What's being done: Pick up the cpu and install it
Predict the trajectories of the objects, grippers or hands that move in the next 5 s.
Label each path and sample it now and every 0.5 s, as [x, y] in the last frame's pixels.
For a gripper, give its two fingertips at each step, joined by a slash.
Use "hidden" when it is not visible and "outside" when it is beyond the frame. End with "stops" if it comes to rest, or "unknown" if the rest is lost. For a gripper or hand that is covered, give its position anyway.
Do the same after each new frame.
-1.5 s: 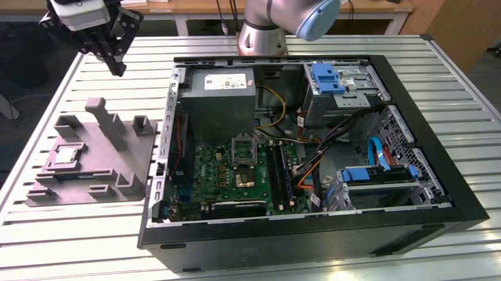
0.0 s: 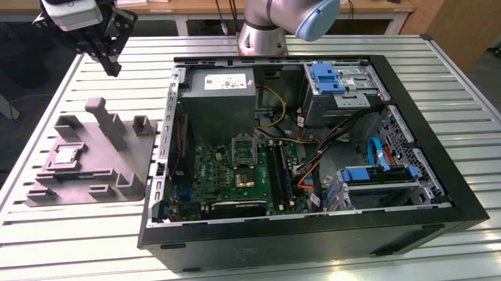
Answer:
gripper: [117, 77]/[117, 77] [115, 77]/[115, 77] [114, 77]/[113, 77] [112, 78]/[111, 78] [110, 78]/[110, 78] [107, 78]/[107, 78] [105, 78]/[105, 78] [103, 78]/[103, 78] [102, 78]/[101, 78] [99, 78]/[99, 78] [93, 79]/[93, 79]

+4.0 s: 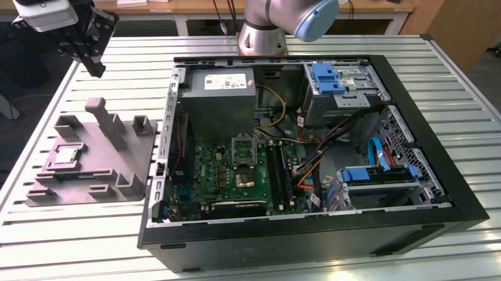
gripper: [102, 78]/[101, 78] [99, 78]/[99, 78] [93, 79]/[93, 79] [90, 79]/[90, 79] [87, 79]/[87, 79] [83, 79]/[83, 79] [80, 79]/[80, 79] [78, 80]/[77, 80] [75, 80]/[75, 80] [72, 80]/[72, 80] [70, 80]/[69, 80]

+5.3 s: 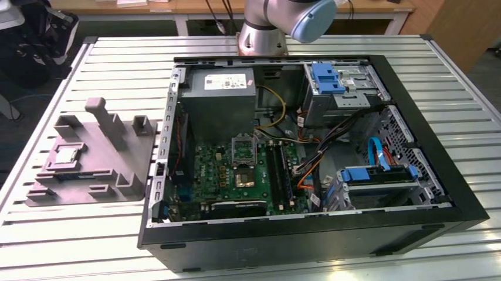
gripper: [68, 80]/[67, 80] [65, 80]/[64, 80] [62, 80]/[61, 80] [58, 81]/[58, 81] [53, 81]/[53, 81] [49, 81]/[49, 81] [45, 82]/[44, 82] [36, 82]/[36, 82] [29, 83]/[28, 83] [22, 83]/[22, 83] [17, 83]/[16, 83]

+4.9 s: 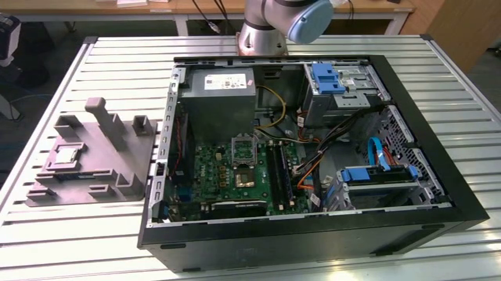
gripper: [18, 83]/[17, 83] [13, 84]/[12, 84] [9, 84]/[8, 84] [8, 84]/[8, 84] [8, 84]/[8, 84] [10, 84]/[6, 84] [16, 84]/outside [21, 83]/outside [25, 82]/outside stops

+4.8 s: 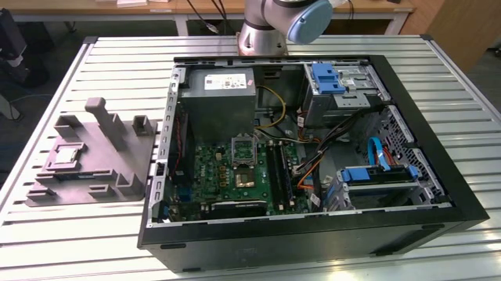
gripper: [25, 83]/outside [26, 85]/outside [28, 87]/outside [29, 87]/outside [30, 90]/outside [31, 92]/outside [32, 93]/outside stops

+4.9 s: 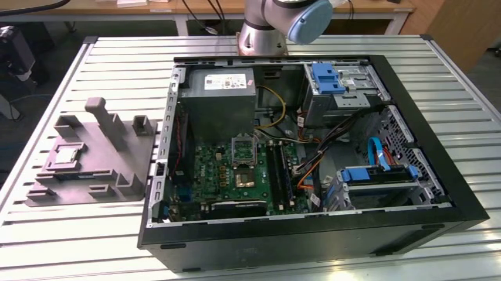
gripper: [33, 96]/outside [34, 96]/outside [36, 99]/[1, 101] [39, 102]/[4, 104] [42, 107]/[8, 109] [45, 112]/[11, 114] [47, 115]/[14, 118] [51, 118]/[17, 122] [54, 122]/[21, 125] [56, 124]/[24, 127] [58, 127]/[26, 129]

